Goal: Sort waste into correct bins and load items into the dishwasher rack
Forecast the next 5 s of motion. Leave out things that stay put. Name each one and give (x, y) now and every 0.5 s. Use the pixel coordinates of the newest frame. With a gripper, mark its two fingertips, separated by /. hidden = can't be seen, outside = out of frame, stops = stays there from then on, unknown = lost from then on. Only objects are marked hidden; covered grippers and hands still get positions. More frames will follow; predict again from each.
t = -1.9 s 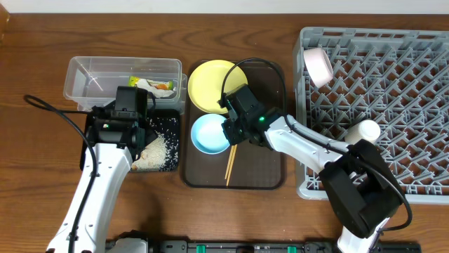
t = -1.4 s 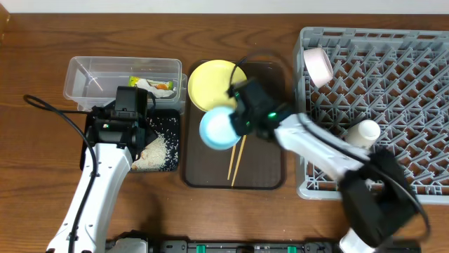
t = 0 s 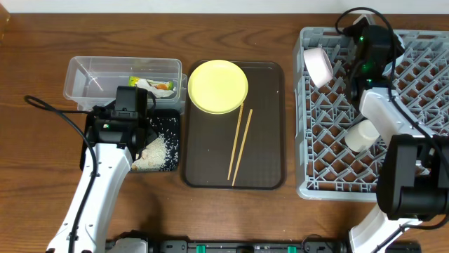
light blue bowl: (386, 53) (370, 54) (354, 54) (354, 63) hidden (354, 65) stops
wooden chopstick: (242, 148) (242, 148) (242, 148) (242, 148) (242, 148) (242, 148) (246, 148) (258, 143) (282, 133) (307, 123) (313, 131)
right gripper: (380, 49)/(384, 42) (363, 52)/(366, 45) (347, 55)/(348, 47) (334, 70)/(334, 56) (321, 84)/(325, 59) (256, 118)/(262, 108) (249, 133)/(254, 130) (255, 138)/(260, 139) (280, 126)/(285, 126) (304, 113)/(310, 114) (308, 113)/(315, 113)

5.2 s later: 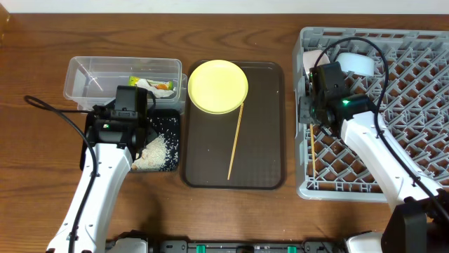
wooden chopstick: (235, 141) (235, 141) (235, 141) (253, 132) (279, 129) (313, 137) stops
yellow plate: (217, 86) (217, 86) (217, 86) (217, 86) (217, 86) (217, 86) (217, 86) (217, 86) (222, 89) (239, 98) (298, 88)
right gripper: (307, 114)/(316, 114) (286, 108)/(298, 106) (241, 134)/(250, 134) (248, 130)/(255, 129) (275, 120)/(280, 119) (309, 114)/(314, 114) (298, 89)/(309, 89) (253, 95)/(251, 83) (245, 103)/(247, 99) (263, 101)/(264, 96) (315, 91)/(317, 89)

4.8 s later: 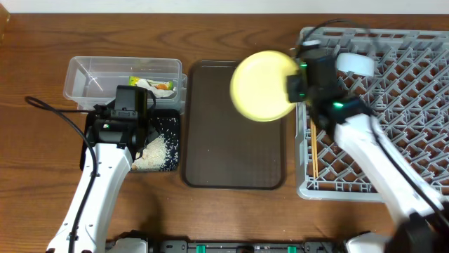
yellow plate: (266, 86) (346, 91) (347, 105) (344, 107) stops
left gripper: (150, 141)/(126, 139) (150, 141)/(126, 139) (150, 141)/(126, 139) (154, 132)/(125, 135) (159, 124)/(124, 130) (157, 138)/(121, 145) (156, 150)/(119, 157) stops
right gripper: (290, 91)/(290, 86) (354, 91)/(358, 95) (347, 108)/(353, 111) (351, 113)/(359, 105) (356, 119)/(365, 98) (348, 138)/(371, 124) (341, 153)/(377, 143) (341, 150)/(379, 138) (338, 138)/(384, 133) (330, 143)/(373, 139) (328, 145)/(370, 141)

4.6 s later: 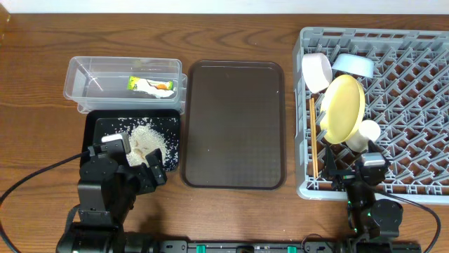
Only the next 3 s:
left gripper: (156, 150)/(119, 157) (156, 151)/(119, 158) (155, 152)/(118, 159) (156, 152)/(118, 158) (158, 146)/(119, 149) (160, 141)/(121, 144) (160, 141)/(121, 144)

